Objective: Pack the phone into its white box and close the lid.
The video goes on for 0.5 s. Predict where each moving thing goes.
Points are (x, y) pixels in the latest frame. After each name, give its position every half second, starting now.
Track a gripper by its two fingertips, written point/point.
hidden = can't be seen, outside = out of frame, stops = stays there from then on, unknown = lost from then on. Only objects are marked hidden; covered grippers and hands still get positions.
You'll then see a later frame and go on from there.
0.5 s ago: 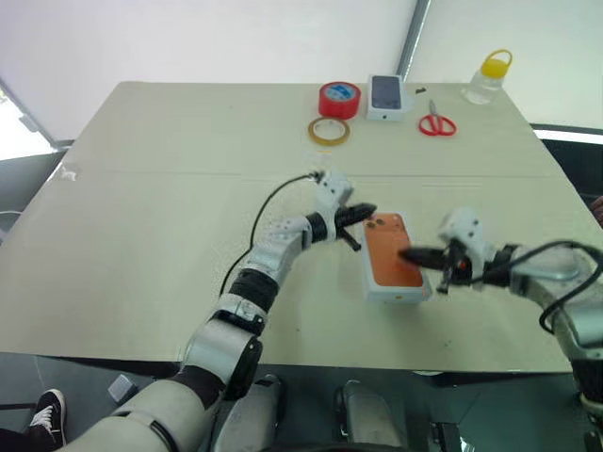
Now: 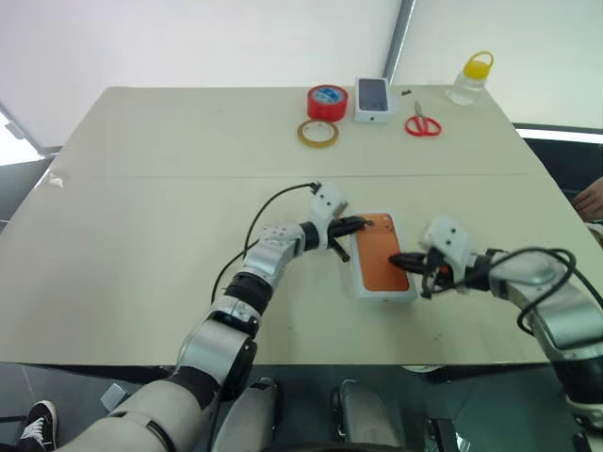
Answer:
left gripper: (367, 220)/(373, 223) (240, 223)/(264, 244)
right gripper: (389, 257)/(388, 260) (400, 212)/(383, 236)

